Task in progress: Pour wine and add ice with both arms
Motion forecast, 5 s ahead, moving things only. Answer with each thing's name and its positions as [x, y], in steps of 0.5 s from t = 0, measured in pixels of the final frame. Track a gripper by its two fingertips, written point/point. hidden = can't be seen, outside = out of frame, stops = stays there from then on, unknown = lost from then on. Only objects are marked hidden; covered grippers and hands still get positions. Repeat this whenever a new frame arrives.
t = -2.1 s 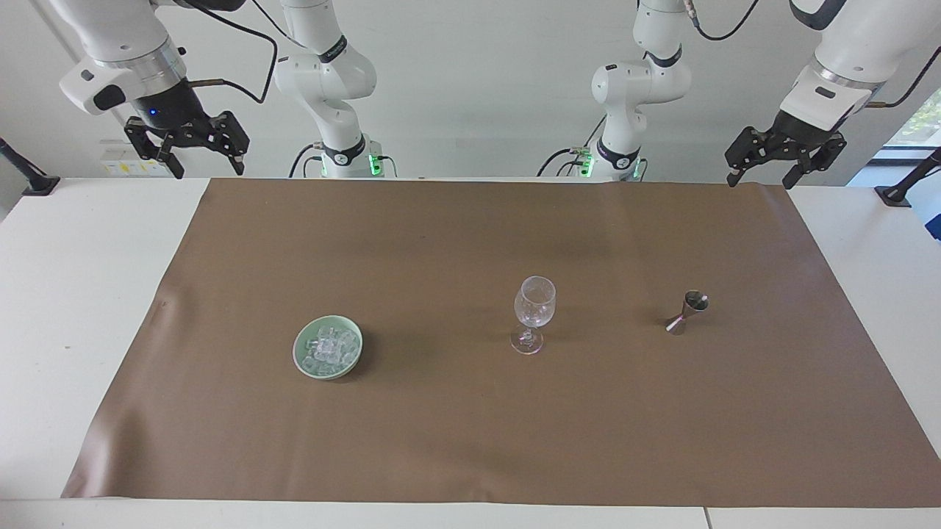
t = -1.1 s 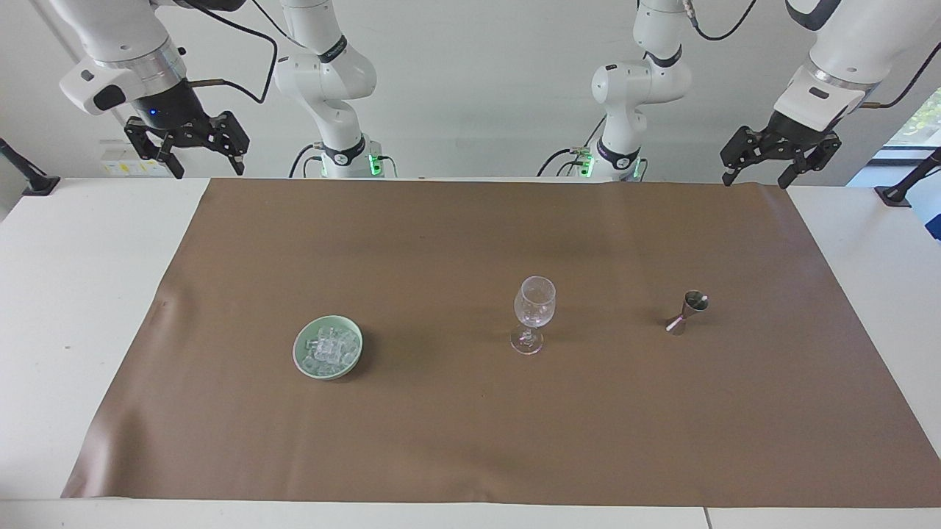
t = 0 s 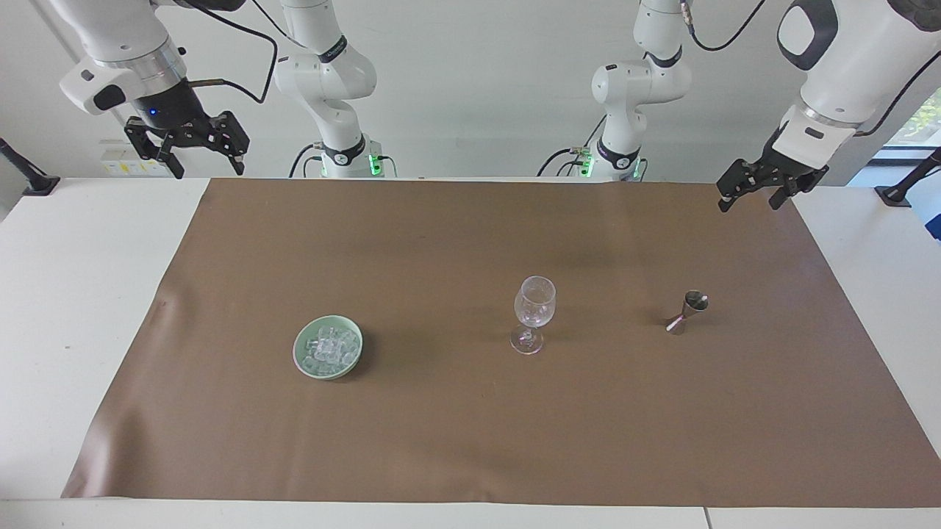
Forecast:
robot's left gripper: [727, 207]/[774, 204] [724, 231]/[759, 220] [728, 239]/[748, 225] [731, 256]/[735, 232] [737, 281]/[726, 247] [732, 295]/[713, 260] [727, 303]/[707, 268] [739, 308]/[715, 273] [734, 323]/[707, 289] [719, 328]/[693, 295] [704, 330]/[680, 297]

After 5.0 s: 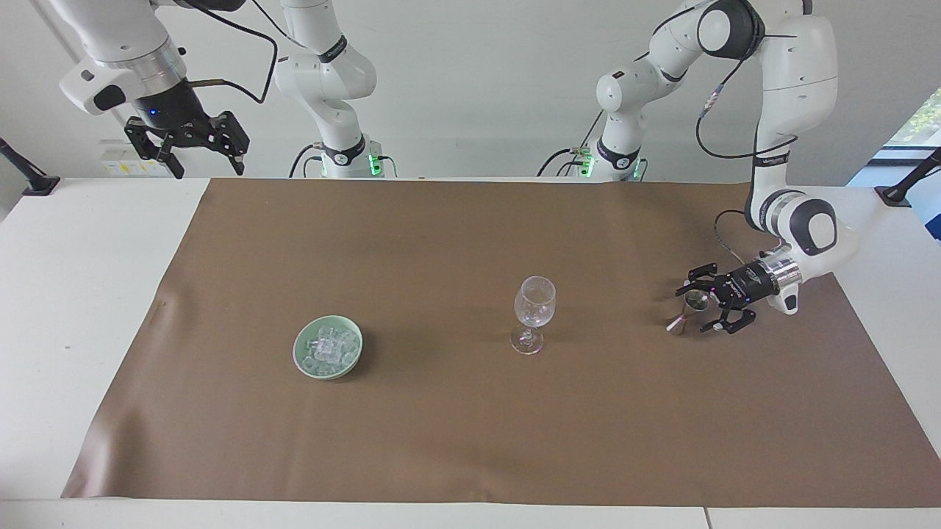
metal jigger: [687, 312] [687, 312] [687, 312] [687, 312] [687, 312] [685, 312] [683, 313] [678, 311] [663, 301] [641, 289] [617, 287]
robot's left gripper: [705, 330]/[681, 297] [699, 334]/[674, 301] [696, 333]/[674, 305] [692, 331]/[676, 310] [690, 329]/[678, 312] [686, 324]/[680, 317] [684, 324]/[678, 317] [679, 325]/[674, 317] [663, 315]/[657, 307] [638, 302]/[633, 294] [612, 300]/[607, 292]

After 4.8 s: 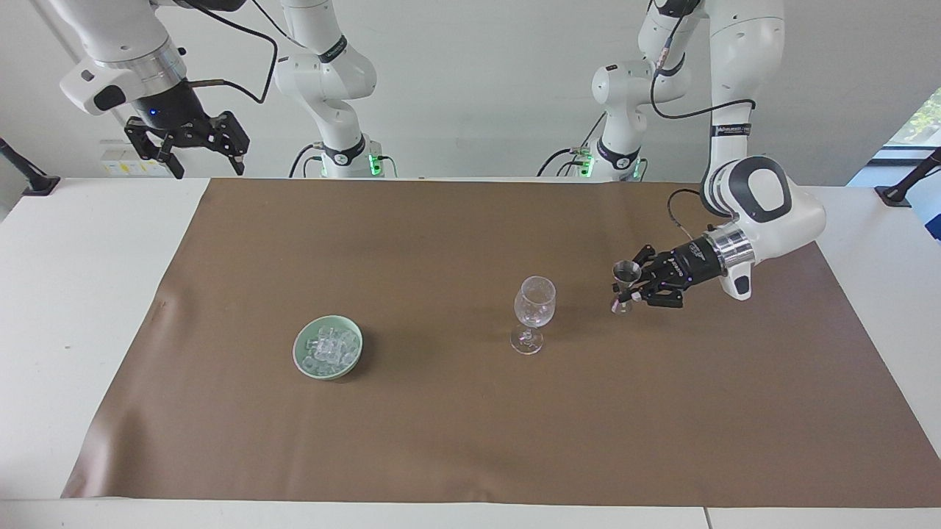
metal jigger: [623, 287] [606, 287] [597, 287] [587, 288] [581, 291] [577, 294] [576, 293] [574, 292] [572, 291] [575, 292] [579, 297]
robot's left gripper: [622, 300]/[618, 291] [604, 300]/[600, 291] [595, 300]/[591, 291] [586, 302]/[581, 293] [580, 304]/[576, 296] [577, 308]/[572, 299] [573, 307]/[568, 299] [575, 306]/[571, 298] [572, 305]/[568, 297] [576, 307]/[572, 300] [581, 310]/[577, 303]

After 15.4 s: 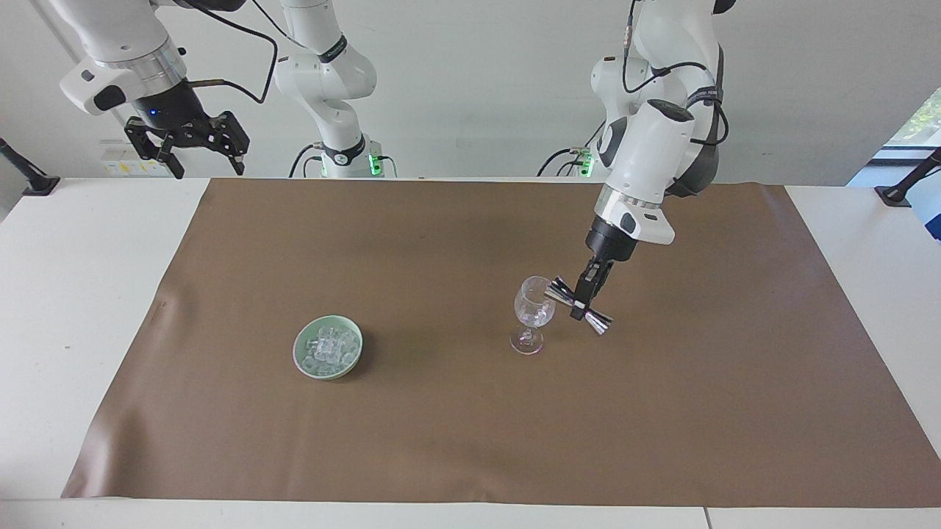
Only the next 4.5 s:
metal jigger: [579, 306] [581, 306] [581, 306] [581, 306] [577, 305] [575, 304] [579, 303] [589, 301] [604, 294] [625, 278]
robot's left gripper: [578, 317]/[581, 314] [579, 318]/[582, 314] [580, 318]/[583, 314] [580, 318]/[584, 314] [578, 317]/[581, 313] [575, 316]/[578, 312] [576, 316]/[579, 313] [592, 316]/[595, 312] [601, 307]/[601, 301] [624, 291]/[623, 283]
robot's right gripper: [182, 174]/[239, 171] [182, 174]/[239, 171] [182, 174]/[239, 171] [182, 174]/[239, 171] [182, 174]/[239, 171] [182, 174]/[239, 171] [182, 174]/[239, 171] [182, 174]/[239, 171] [179, 175]/[236, 172] [184, 193]/[240, 191]

